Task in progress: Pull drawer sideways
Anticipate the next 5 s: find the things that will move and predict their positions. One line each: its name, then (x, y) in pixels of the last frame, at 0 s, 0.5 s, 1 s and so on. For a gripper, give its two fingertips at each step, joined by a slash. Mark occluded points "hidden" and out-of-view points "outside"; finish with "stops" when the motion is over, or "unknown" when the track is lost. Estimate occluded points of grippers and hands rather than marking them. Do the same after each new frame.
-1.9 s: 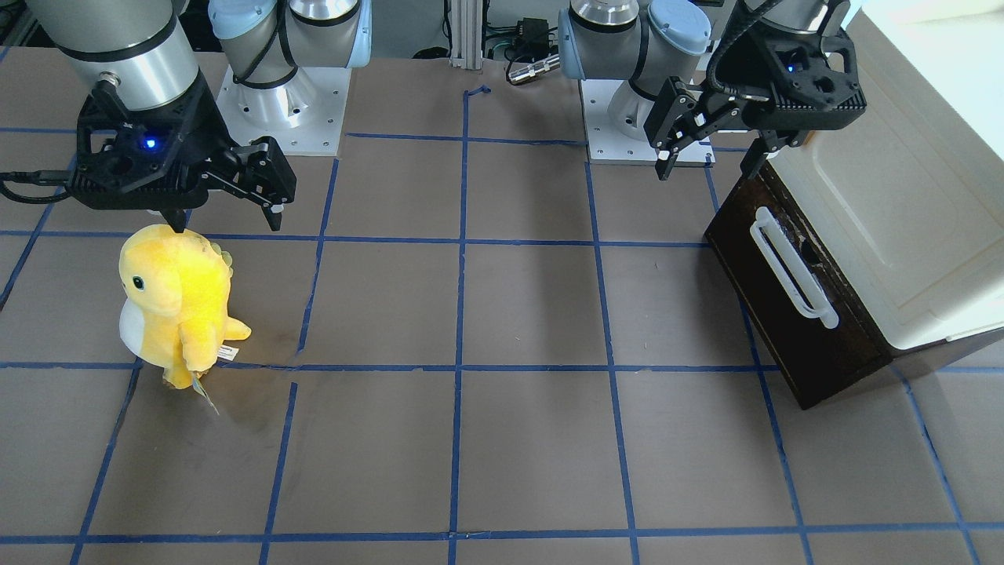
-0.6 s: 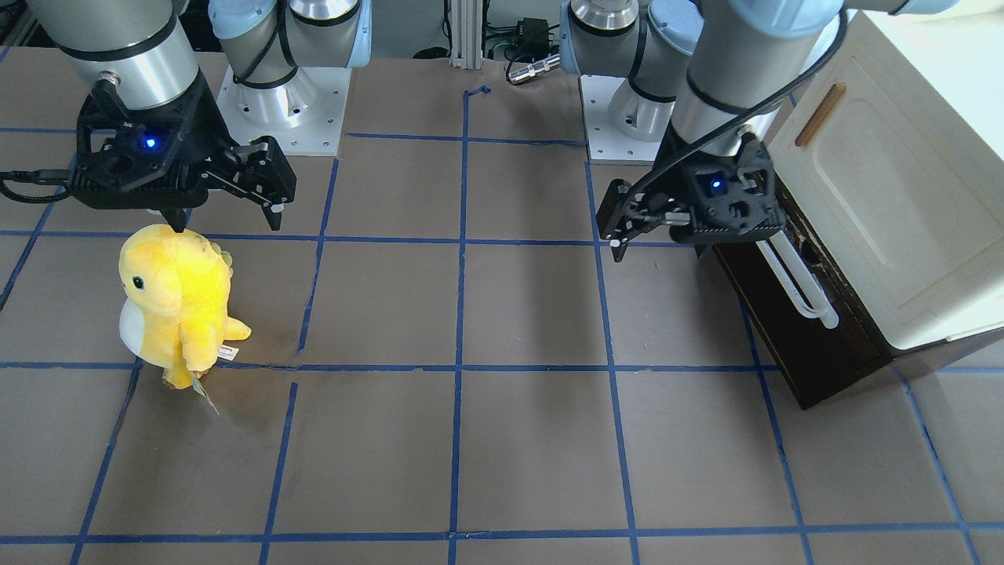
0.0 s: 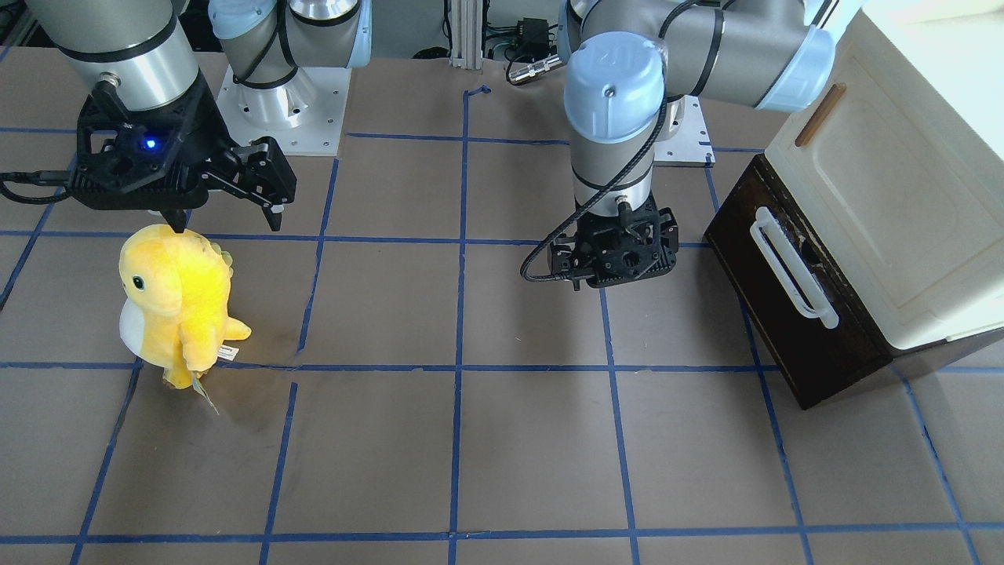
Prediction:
robot's left gripper: (645, 270)/(580, 285) (691, 265)/(635, 291) (729, 281)/(679, 306) (766, 281)/(717, 303) (789, 278)/(741, 297) (811, 271)/(762, 289) (815, 270)/(766, 287) (815, 273)/(774, 287) (813, 276)/(775, 289) stops

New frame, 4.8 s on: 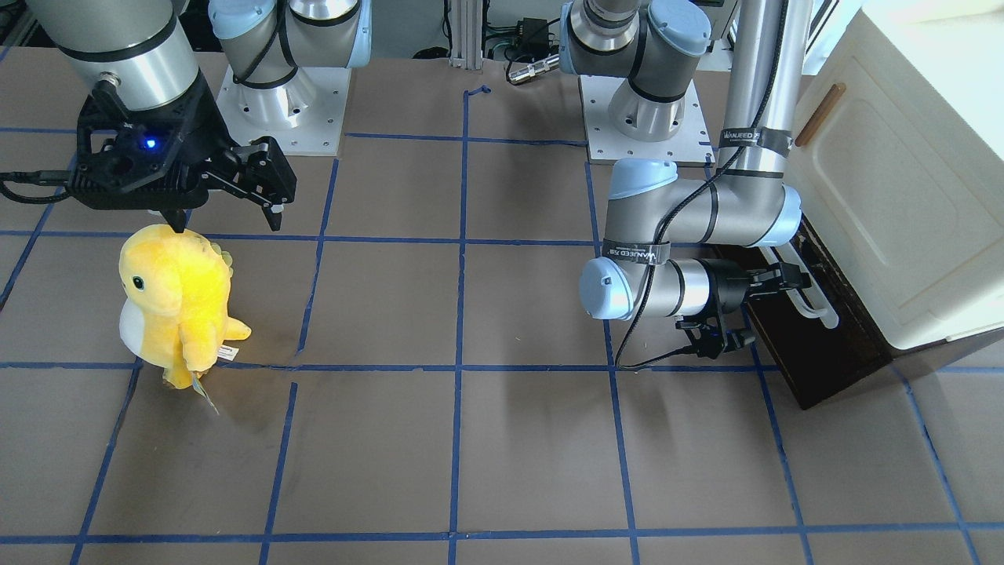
dark brown drawer with white handle: (835, 273) (835, 273) (835, 273) (835, 273) (835, 273) (835, 273) (836, 275) (835, 277) (833, 279) (820, 280) (808, 281)
robot's left gripper: (808, 279)/(782, 287) (807, 280)/(786, 287) (807, 281)/(788, 287) (807, 281)/(788, 288) (805, 282)/(790, 287) (804, 282)/(792, 286) (806, 284)/(793, 289) (805, 288)/(793, 292) (799, 290)/(787, 294) (785, 294)/(772, 299) (765, 297)/(752, 302)

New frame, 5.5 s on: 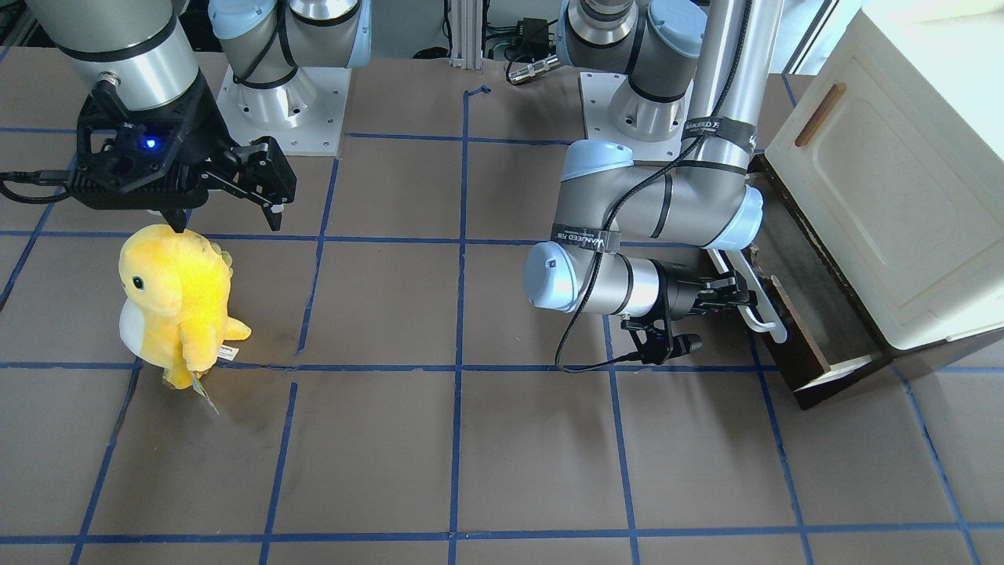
robot's left gripper: (755, 298)/(742, 302) (745, 302)/(732, 306) (746, 299)/(726, 306) (740, 297)/(688, 313) (674, 310)/(607, 320) (634, 266)/(558, 265) (663, 193)/(583, 188) (713, 167)/(637, 167) (715, 175)/(640, 176) (746, 183)/(668, 189) (746, 182)/(668, 187)

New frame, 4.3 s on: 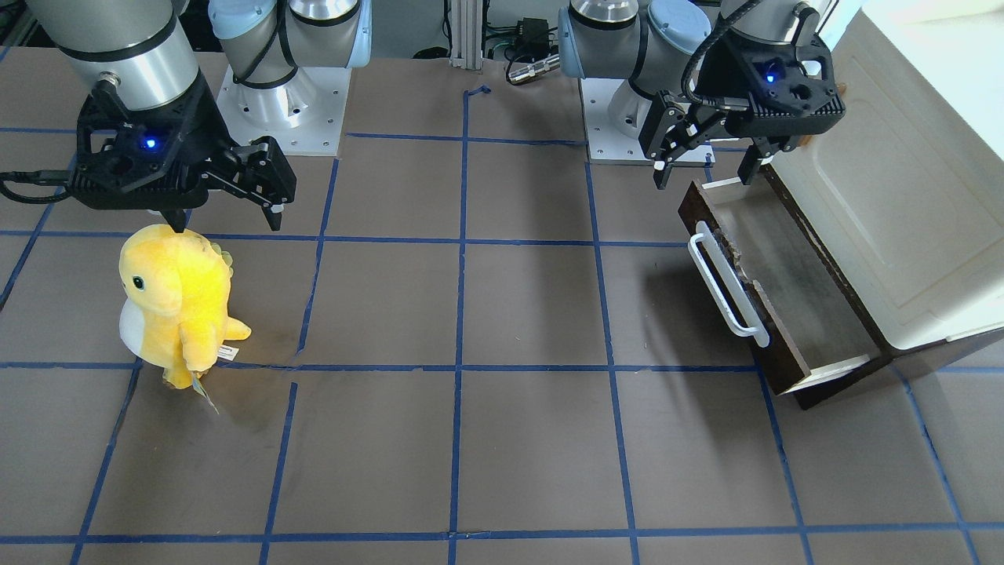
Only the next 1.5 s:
robot's left gripper: (735, 181)/(659, 185) (741, 184)/(664, 189) (767, 192)/(690, 198) (759, 197)/(682, 203)

